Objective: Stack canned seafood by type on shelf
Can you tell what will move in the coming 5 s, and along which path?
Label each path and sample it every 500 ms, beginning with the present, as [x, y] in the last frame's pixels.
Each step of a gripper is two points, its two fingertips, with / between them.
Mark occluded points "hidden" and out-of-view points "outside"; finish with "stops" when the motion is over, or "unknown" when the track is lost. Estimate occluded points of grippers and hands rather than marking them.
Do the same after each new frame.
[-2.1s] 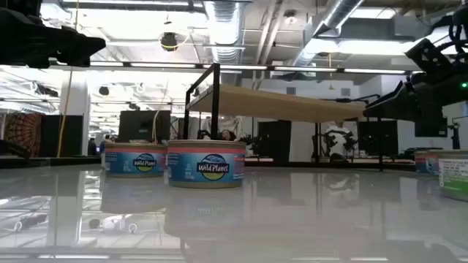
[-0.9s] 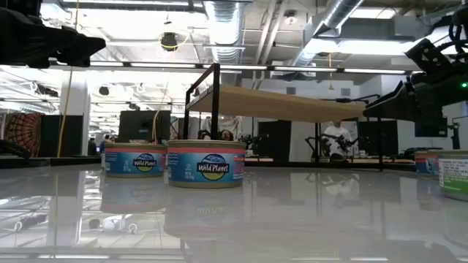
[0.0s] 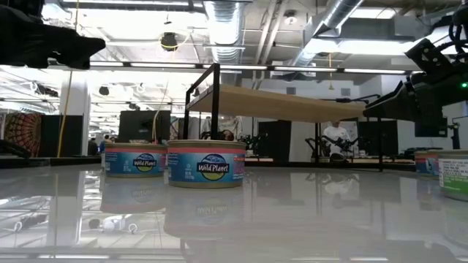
blue and pink salmon can: [136, 160] [136, 160] [136, 160] [136, 160] [136, 160] [136, 160] [136, 160] [136, 160] [136, 160] [133, 155] [129, 150]
robot's left gripper: [100, 54]/[75, 49] [99, 50]/[75, 27] [108, 55]/[90, 37] [113, 58]/[101, 45] [111, 55]/[98, 37] [102, 62]/[87, 46] [111, 82]/[90, 69] [125, 110]/[101, 113] [127, 142]/[113, 152] [99, 158]/[99, 158] [82, 152]/[82, 152]
robot's right gripper: [364, 113]/[367, 107] [364, 114]/[367, 107] [363, 112]/[366, 106] [359, 100]/[366, 107] [354, 77]/[357, 93] [332, 58]/[333, 75] [296, 47]/[300, 66] [273, 41]/[277, 56] [288, 21]/[289, 40] stops

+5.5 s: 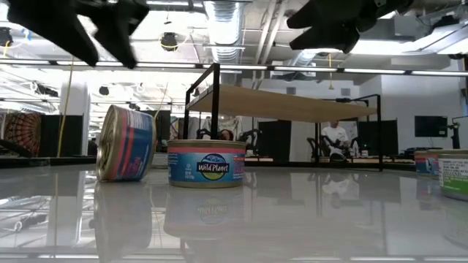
blue and pink salmon can: [126, 144] [127, 144] [123, 144] [118, 145] [100, 144] [148, 72] [196, 0] [239, 37] [245, 67] [236, 78] [235, 81]
robot's left gripper: [135, 69]/[105, 68] [158, 107]/[121, 97] [158, 115]/[107, 113] [142, 130]/[93, 131] [122, 140]/[88, 141] [137, 99]/[109, 92] outside [243, 45]/[243, 30] [241, 78]/[243, 63] [227, 92]/[230, 74] [233, 49]/[231, 39]
robot's right gripper: [288, 25]/[291, 46] [306, 43]/[303, 62] [306, 41]/[303, 61] [303, 35]/[300, 57] [301, 32]/[299, 55] [296, 19]/[296, 45] outside/[309, 16] outside/[322, 20] [318, 16]/[314, 33] [312, 5]/[309, 25] [312, 7]/[309, 26]

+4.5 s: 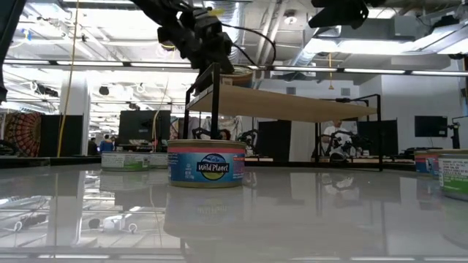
blue and pink salmon can: [206, 164] [206, 164] [206, 164] [206, 164] [206, 164] [208, 162] [185, 152] [161, 144] stops
robot's left gripper: [227, 91]/[230, 73] [234, 43]/[229, 33] [206, 33]/[179, 40] [177, 90]/[131, 113] [184, 142]/[153, 166] [170, 160]/[169, 161] [140, 181]/[139, 181] [140, 177]/[140, 177] [136, 87]/[136, 88] [172, 23]/[133, 20] [188, 81]/[137, 87]
robot's right gripper: [312, 5]/[309, 25] [313, 8]/[309, 26] [318, 22]/[318, 39] [312, 17]/[313, 34] [310, 18]/[313, 33] [309, 15]/[311, 31] [309, 15]/[311, 31] [309, 15]/[311, 31] [309, 15]/[312, 31] [308, 16]/[311, 33] [330, 31]/[329, 48]

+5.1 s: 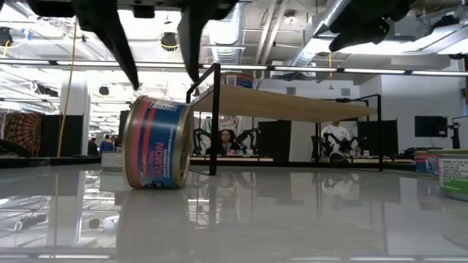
blue and pink salmon can: [157, 143] [184, 145] [183, 145] [183, 145] [183, 145] [183, 145] [183, 145] [188, 145] [198, 145] stops
robot's left gripper: [191, 85]/[141, 91] [199, 77]/[154, 90] [205, 92]/[160, 104] [211, 99]/[168, 112] [180, 97]/[129, 104] [160, 94]/[114, 98] [165, 100]/[144, 114] [172, 122]/[157, 137] [180, 124]/[166, 137] [179, 103]/[165, 114] [193, 112]/[182, 127]
robot's right gripper: [330, 30]/[329, 48] [333, 22]/[332, 43] [331, 26]/[331, 45] [334, 22]/[333, 43] [334, 22]/[333, 43] [315, 47]/[317, 64] [256, 55]/[267, 72] [242, 138]/[259, 141] [228, 141]/[246, 141] [262, 111]/[274, 120] [232, 101]/[247, 118]

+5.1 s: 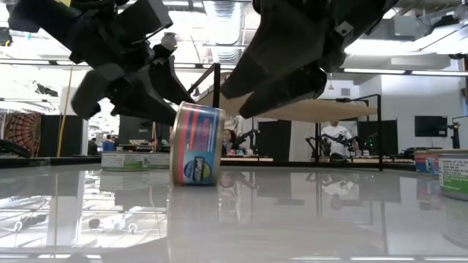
blue and pink salmon can: [197, 145] [199, 145] [199, 145] [198, 145] [194, 144] [191, 144] [192, 144] [192, 144] [208, 83] [230, 16] [237, 37]
robot's left gripper: [195, 109]/[184, 125] [187, 113]/[176, 127] [184, 104]/[174, 116] [197, 104]/[192, 122] [204, 82]/[198, 98] [190, 81]/[167, 69] [224, 101]/[192, 97] [205, 137]/[169, 136] [197, 123]/[177, 120] [226, 9]/outside [224, 43]/[229, 32]
robot's right gripper: [227, 94]/[243, 113] [231, 117]/[246, 129] [239, 137]/[257, 138] [218, 124]/[235, 128] [224, 129]/[240, 130] [256, 122]/[265, 127] [324, 132]/[317, 136] [323, 96]/[317, 108] [330, 101]/[323, 111] [343, 82]/[334, 97] [332, 74]/[323, 90]

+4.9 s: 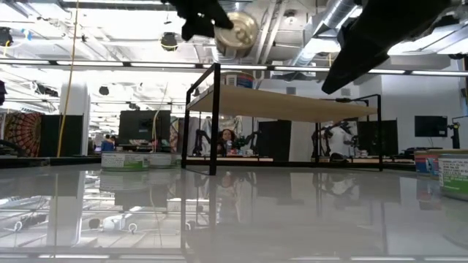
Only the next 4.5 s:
blue and pink salmon can: [236, 34] [239, 45] [240, 54] [240, 53] [239, 54] [238, 59] stops
robot's left gripper: [225, 38]/[230, 26] [227, 65]/[232, 51] [231, 63]/[235, 47] [231, 61]/[234, 45] [228, 66]/[232, 48] [228, 71]/[231, 51] [229, 72]/[232, 55] [229, 1]/outside [201, 3]/[179, 2] [177, 41]/[156, 26]
robot's right gripper: [332, 74]/[324, 90] [328, 73]/[321, 89] [328, 72]/[320, 89] [328, 72]/[320, 89] [326, 70]/[318, 87] [326, 70]/[318, 87] [326, 70]/[318, 87] [344, 88]/[333, 100] [397, 101]/[384, 115] [443, 121]/[421, 130]

